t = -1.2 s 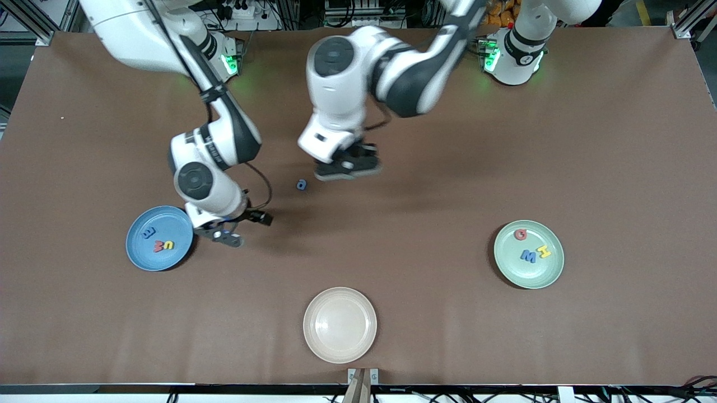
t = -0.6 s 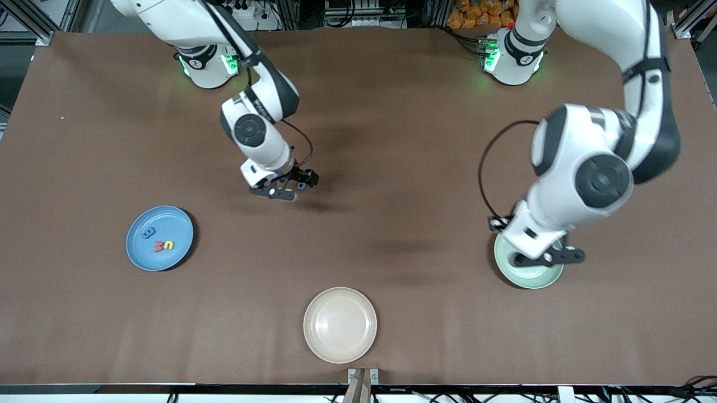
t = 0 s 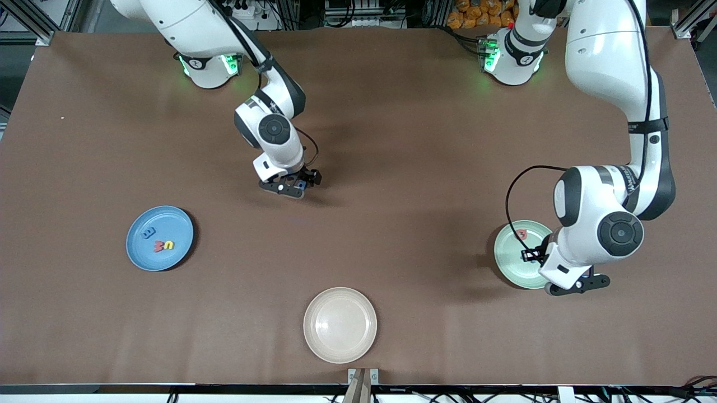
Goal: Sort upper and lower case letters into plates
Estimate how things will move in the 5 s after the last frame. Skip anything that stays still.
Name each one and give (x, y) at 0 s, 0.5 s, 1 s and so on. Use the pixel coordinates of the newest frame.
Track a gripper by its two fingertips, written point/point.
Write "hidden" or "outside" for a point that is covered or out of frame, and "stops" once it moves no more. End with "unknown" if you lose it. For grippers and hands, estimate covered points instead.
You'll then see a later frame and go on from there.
robot's left gripper: (531, 257)/(544, 254) (542, 264)/(579, 258) (586, 235)/(628, 227) (625, 191)/(668, 184) (637, 159)/(680, 152) (634, 160)/(676, 152) (633, 160)/(674, 153) (640, 162)/(681, 154) (641, 158)/(681, 148) stops
robot's right gripper: (285, 177)/(311, 184) (286, 187)/(311, 196) (289, 185)/(314, 195) (289, 182)/(313, 192) (288, 181)/(312, 190) (297, 186)/(307, 190) (297, 188)/(305, 191) (251, 200)/(259, 203) (169, 218)/(178, 220) (148, 222)/(163, 224) (130, 222)/(162, 228)

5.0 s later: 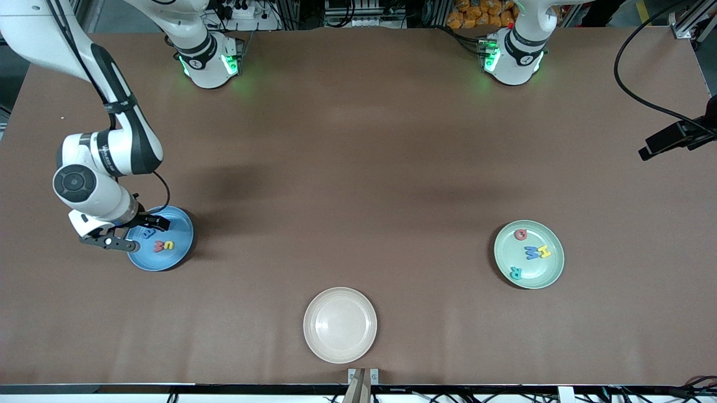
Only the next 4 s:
robot's left gripper: (643, 157)/(685, 146) (618, 157)/(665, 152) (603, 158)/(651, 156) (603, 159)/(650, 158) (609, 160)/(656, 158) (615, 159)/(663, 157) (617, 156)/(667, 154) (618, 154)/(667, 152) (620, 148)/(669, 146)
robot's right gripper: (130, 222)/(162, 228) (140, 207)/(174, 211) (135, 194)/(171, 198) (95, 189)/(138, 188) (57, 165)/(106, 161) (52, 159)/(99, 154) stops

